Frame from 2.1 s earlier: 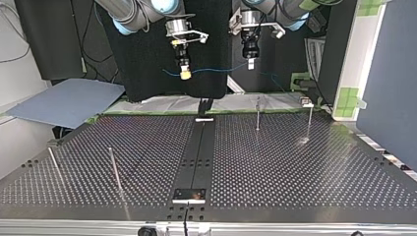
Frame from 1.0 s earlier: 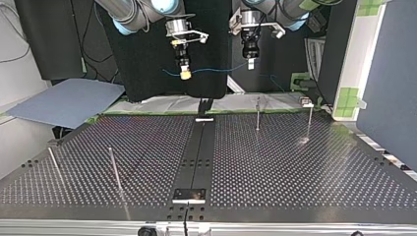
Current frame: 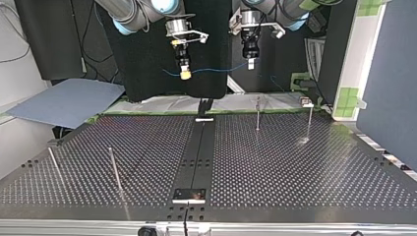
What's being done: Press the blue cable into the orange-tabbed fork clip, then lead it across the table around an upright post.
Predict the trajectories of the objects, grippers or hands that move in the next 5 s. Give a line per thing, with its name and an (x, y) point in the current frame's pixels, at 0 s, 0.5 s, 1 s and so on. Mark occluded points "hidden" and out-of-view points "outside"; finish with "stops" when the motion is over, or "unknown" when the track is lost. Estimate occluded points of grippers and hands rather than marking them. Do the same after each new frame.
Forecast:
robot's left gripper: (251, 68) (251, 68) (251, 68) (251, 68) (251, 68) (251, 68) (250, 68) (250, 68) (250, 68) (238, 70) (243, 76)
robot's right gripper: (186, 75) (186, 75) (186, 75) (186, 75) (186, 75) (186, 75) (186, 75) (187, 69) (188, 59) (187, 66) (188, 73)

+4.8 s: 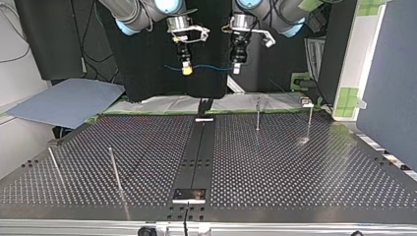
blue cable: (227, 69) (229, 72) (231, 71) (233, 79) (234, 87) (236, 92) (237, 92) (236, 92) (237, 94) stops
robot's left gripper: (237, 73) (250, 73) (254, 72) (261, 77) (271, 86) (271, 94) (270, 93) (273, 97) (275, 98) stops
robot's right gripper: (188, 70) (187, 75) (189, 73) (189, 81) (191, 90) (196, 90) (196, 87) (195, 89) (195, 91) (196, 96) (196, 96)

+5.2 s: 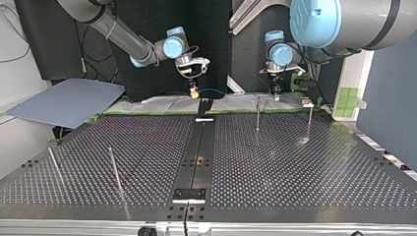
robot's left gripper: (277, 100) (275, 101) (276, 108) (277, 102) (275, 99) (273, 102) (269, 102) (266, 93) (265, 87) (267, 93) (270, 100)

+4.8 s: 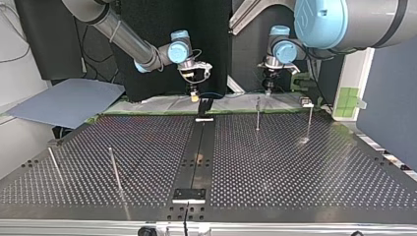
blue cable: (238, 95) (238, 97) (238, 98) (238, 98) (237, 97) (234, 99) (231, 104) (231, 106) (232, 107) (234, 107) (236, 105)
robot's left gripper: (268, 96) (272, 103) (272, 103) (270, 106) (271, 111) (271, 113) (272, 114) (274, 112) (273, 109) (271, 104) (270, 98)
robot's right gripper: (196, 97) (194, 98) (193, 98) (194, 98) (193, 102) (188, 108) (181, 113) stops

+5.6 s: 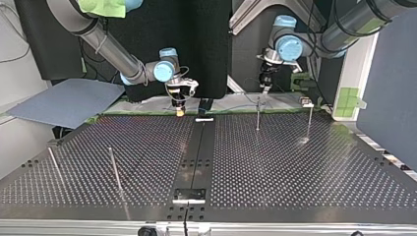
blue cable: (240, 103) (240, 103) (240, 103) (240, 103) (239, 103) (239, 103) (238, 104) (235, 106) stops
robot's left gripper: (264, 90) (263, 90) (261, 87) (260, 89) (259, 91) (259, 91) (253, 89) (241, 95) (236, 98) (239, 105) (241, 110)

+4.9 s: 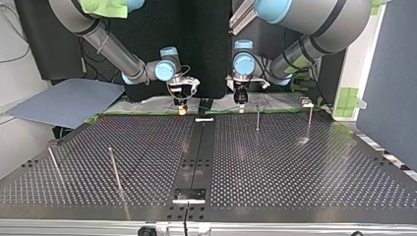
blue cable: (233, 108) (233, 109) (234, 110) (233, 110) (232, 111) (231, 112) (228, 119) (226, 128) (223, 138) (220, 148) (218, 156)
robot's left gripper: (240, 109) (241, 112) (244, 112) (244, 112) (244, 111) (242, 116) (240, 120) (238, 130) (238, 138) (236, 151) (235, 167)
robot's right gripper: (184, 110) (184, 110) (184, 110) (184, 110) (184, 109) (180, 114) (178, 122) (175, 132) (168, 144) (158, 153) (146, 162)

